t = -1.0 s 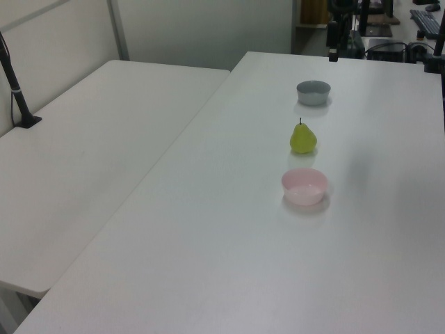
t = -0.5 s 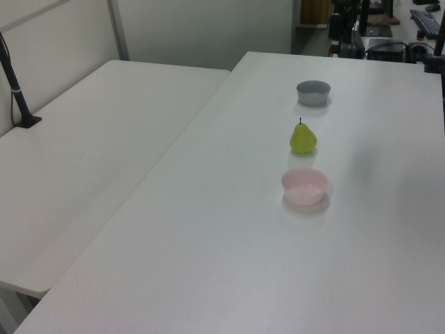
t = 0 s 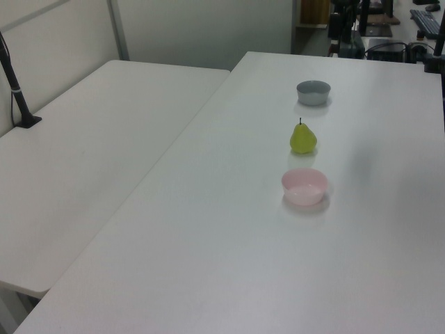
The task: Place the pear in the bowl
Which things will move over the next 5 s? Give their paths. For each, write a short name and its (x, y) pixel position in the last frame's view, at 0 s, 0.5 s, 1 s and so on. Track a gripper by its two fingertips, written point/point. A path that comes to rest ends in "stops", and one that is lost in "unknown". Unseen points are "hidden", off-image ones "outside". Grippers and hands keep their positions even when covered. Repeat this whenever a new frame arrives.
green pear: (303, 138) (303, 138) (303, 138) (303, 138) (303, 138) (303, 123) (302, 103) (302, 92) (296, 121) (297, 163) (297, 178)
gripper: (346, 42)/(335, 53) (330, 63)/(324, 76) (313, 104)/(311, 119) (311, 126)/(312, 143) (308, 134)/(309, 149) (306, 132)/(307, 145) (316, 79)/(316, 91) (307, 90)/(309, 102) (300, 118)/(304, 132) (301, 158)/(306, 174) (300, 179)/(305, 196)

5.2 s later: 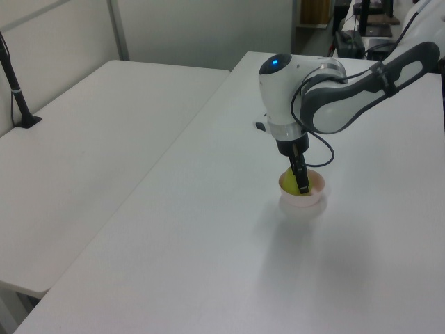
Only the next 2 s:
gripper: (299, 175)/(304, 193) (300, 129)/(301, 150) (322, 66)/(314, 81) (334, 51)/(322, 63) (337, 47)/(325, 58)

